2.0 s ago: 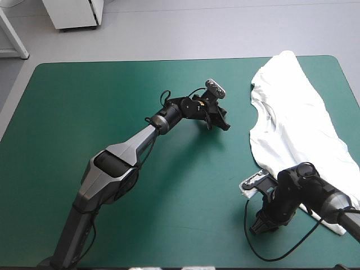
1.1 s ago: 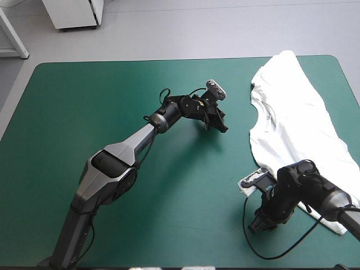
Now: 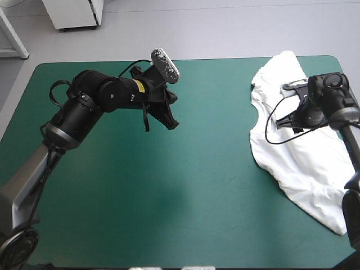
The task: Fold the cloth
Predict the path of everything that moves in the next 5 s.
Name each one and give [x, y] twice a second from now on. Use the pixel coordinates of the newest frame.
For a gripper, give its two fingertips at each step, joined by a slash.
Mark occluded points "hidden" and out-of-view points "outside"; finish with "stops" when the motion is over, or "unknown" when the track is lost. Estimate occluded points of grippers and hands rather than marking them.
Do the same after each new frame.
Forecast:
white T-shirt: [301, 143] [301, 143] [288, 145] [268, 147] [249, 149] [201, 165] [194, 169] stops
left gripper: [163, 115]/[175, 99] [160, 114]/[172, 99] [148, 110]/[159, 94] [132, 103]/[141, 87] [116, 97]/[124, 80] [112, 104]/[121, 88] [109, 104]/[117, 87] [103, 103]/[112, 85] [114, 106]/[122, 90] [126, 115]/[134, 102] [142, 127]/[150, 114]
right gripper: [287, 123]/[299, 132] [289, 132]/[304, 133] [271, 138]/[284, 137] [244, 142]/[253, 143] [217, 147]/[222, 149] [174, 180]/[178, 182] [170, 183]/[176, 186] [190, 148]/[201, 155] [229, 151]/[242, 165] [253, 176]/[268, 193] [257, 183]/[272, 201]

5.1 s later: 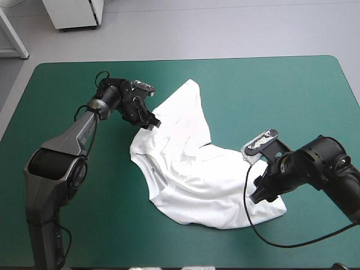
white T-shirt: [194, 169] [194, 169] [194, 169] [194, 169] [194, 169] [187, 161] [186, 141] [188, 117] [183, 138] [185, 157] [202, 146]
left gripper: [145, 129]/[154, 116] [146, 129]/[152, 120] [146, 127]/[149, 123] [146, 127]/[149, 124] [146, 127]/[149, 124] [139, 115]/[142, 112] [91, 71]/[95, 68] [32, 19]/[36, 15] outside [64, 20]/[67, 15] [104, 21]/[108, 17]
right gripper: [256, 183]/[272, 201] [256, 201]/[272, 216] [266, 212]/[281, 226] [263, 211]/[274, 223] [264, 214]/[269, 219] [255, 190]/[259, 194] [284, 124]/[288, 125] [326, 48]/[330, 45] outside [283, 68]/[285, 73] [282, 57]/[284, 62]

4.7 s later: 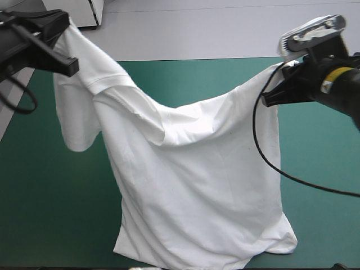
white T-shirt: [188, 160] [211, 137] [213, 149] stops
left gripper: [64, 20]/[67, 15] [129, 22]/[133, 18] [151, 56]/[154, 53] [152, 72]/[157, 66] [140, 81]/[147, 68] [115, 117]/[124, 100] [113, 169]/[124, 152] [121, 184]/[130, 168] [126, 190]/[133, 176] [126, 189]/[130, 182] [126, 188]/[129, 185]
right gripper: [283, 68]/[285, 73] [281, 50]/[283, 54] [267, 78]/[270, 81] [265, 82]/[270, 88] [280, 68]/[285, 81] [285, 94]/[291, 112] [279, 157]/[289, 176] [283, 169]/[293, 189] [288, 175]/[298, 194] [288, 190]/[299, 209] [282, 198]/[292, 214]

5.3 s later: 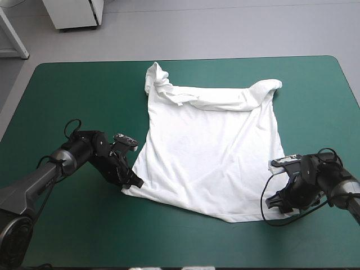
white T-shirt: [213, 151] [212, 147] [201, 135] [177, 130] [166, 108] [197, 45] [194, 54] [192, 62] [191, 73] [193, 87] [194, 106]
left gripper: [126, 188]/[129, 185] [126, 180]/[128, 177] [108, 134]/[111, 130] [62, 89]/[65, 84] outside outside outside outside [115, 61]/[117, 58] [113, 97]/[115, 93] [108, 140]/[111, 137]
right gripper: [278, 197]/[287, 213] [281, 198]/[284, 202] [283, 145]/[286, 150] [303, 82]/[306, 88] outside outside outside outside [271, 61]/[273, 65] [277, 102]/[279, 106] [283, 146]/[285, 150]

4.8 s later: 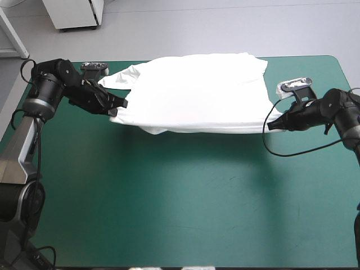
white T-shirt: [194, 94] [194, 120] [195, 139] [196, 148] [197, 157] stops
left gripper: [112, 115]/[114, 112] [104, 168]/[107, 165] [100, 205]/[103, 201] [102, 217]/[105, 213] [104, 229]/[107, 224] [100, 197]/[107, 181] [115, 157]/[121, 141] [121, 150]/[125, 136] [120, 148]/[123, 139] [118, 146]/[120, 143] [118, 146]/[120, 143]
right gripper: [281, 124]/[283, 128] [285, 170]/[288, 174] [290, 204]/[292, 209] [295, 219]/[298, 224] [299, 234]/[303, 239] [294, 185]/[303, 204] [282, 130]/[289, 147] [274, 115]/[281, 131] [270, 117]/[275, 132] [266, 122]/[270, 136] [264, 126]/[266, 133]

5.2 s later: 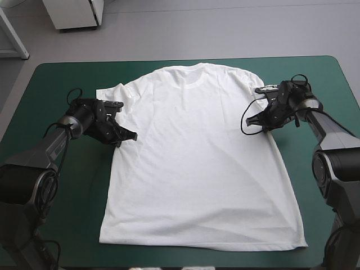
white T-shirt: [197, 159] [197, 157] [190, 147] [181, 111] [185, 88] [201, 49] [200, 91] [196, 113] [194, 130] [194, 143] [195, 152]
left gripper: [118, 146]/[120, 143] [115, 132]/[118, 129] [94, 103]/[96, 100] [56, 60]/[58, 55] [74, 25]/[76, 20] [96, 10]/[98, 6] [109, 73]/[111, 70] [109, 131]/[112, 127] [107, 167]/[109, 164] [101, 185]/[105, 178] [95, 195]/[102, 179]
right gripper: [263, 128]/[265, 131] [260, 126]/[262, 130] [277, 91]/[279, 95] [290, 57]/[292, 62] [285, 17]/[286, 21] [288, 10]/[290, 15] [276, 63]/[278, 68] [272, 119]/[274, 124] [276, 158]/[278, 162] [281, 167]/[285, 174] [284, 165]/[292, 180]

